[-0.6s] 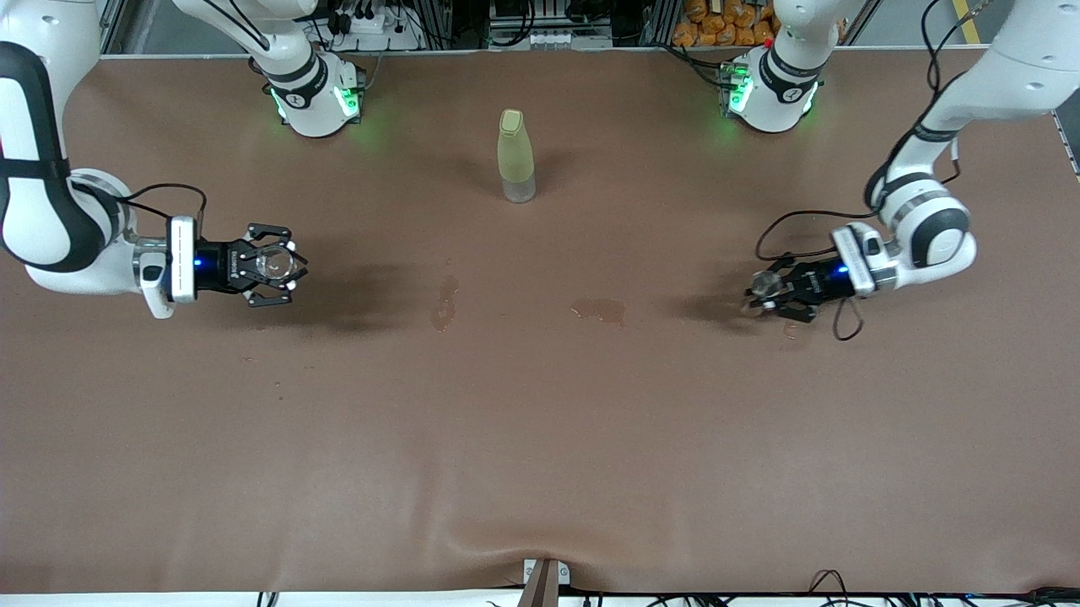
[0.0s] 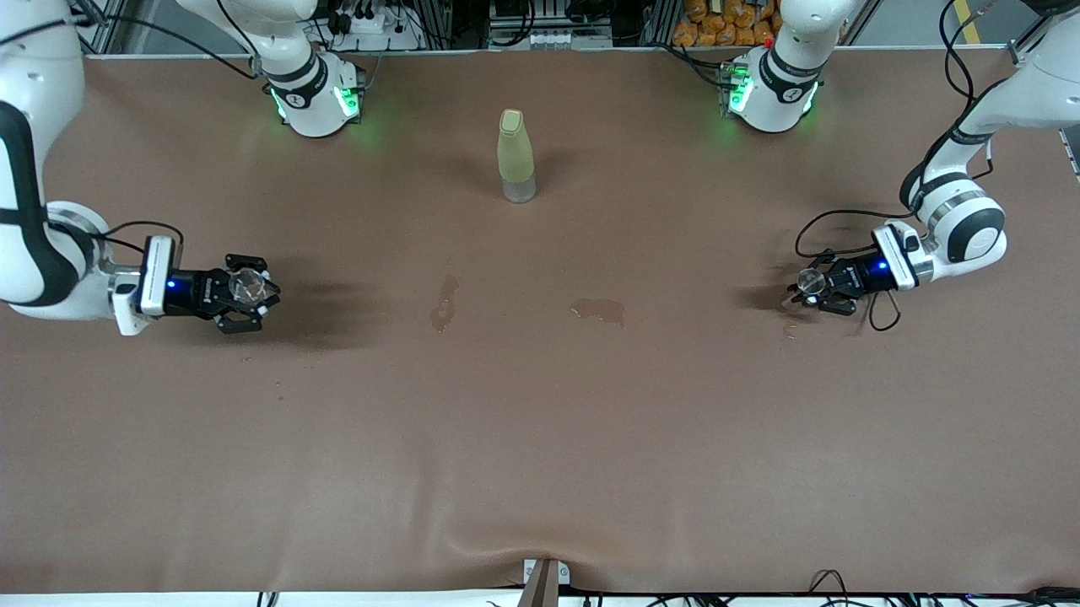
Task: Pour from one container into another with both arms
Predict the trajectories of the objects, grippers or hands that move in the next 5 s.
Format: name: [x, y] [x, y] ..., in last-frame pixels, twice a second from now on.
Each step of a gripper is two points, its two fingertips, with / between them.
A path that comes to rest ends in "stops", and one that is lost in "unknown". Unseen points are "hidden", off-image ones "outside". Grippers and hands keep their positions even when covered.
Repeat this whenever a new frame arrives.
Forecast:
small clear glass cup: [248, 290] [279, 306] [310, 321] [321, 328] [324, 333] [321, 341] stops
robot's left gripper: [790, 291]/[794, 301] [791, 297]/[795, 306] [785, 292]/[792, 312] [791, 284]/[805, 321] [817, 281]/[829, 322] [870, 267]/[879, 312] [908, 251]/[927, 296] [902, 251]/[936, 284] [899, 262]/[945, 278] [922, 274]/[984, 284] [933, 286]/[992, 277]
robot's right gripper: [289, 298]/[289, 290] [314, 319]/[315, 312] [344, 328]/[344, 322] [354, 336]/[354, 330] [353, 341]/[353, 334] [352, 345]/[352, 335] [334, 370]/[337, 329] [293, 378]/[297, 337] [271, 363]/[274, 318] [248, 374]/[254, 326] [235, 385]/[248, 336]

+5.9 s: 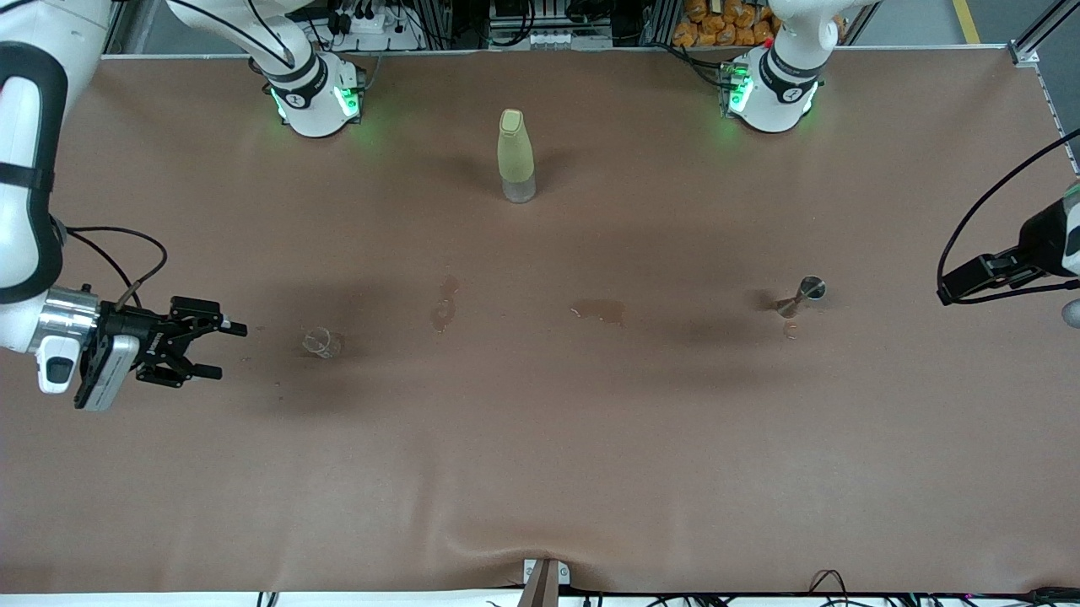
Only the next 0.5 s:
robot's left gripper: [945, 299]/[1006, 283] [927, 302]/[981, 282]

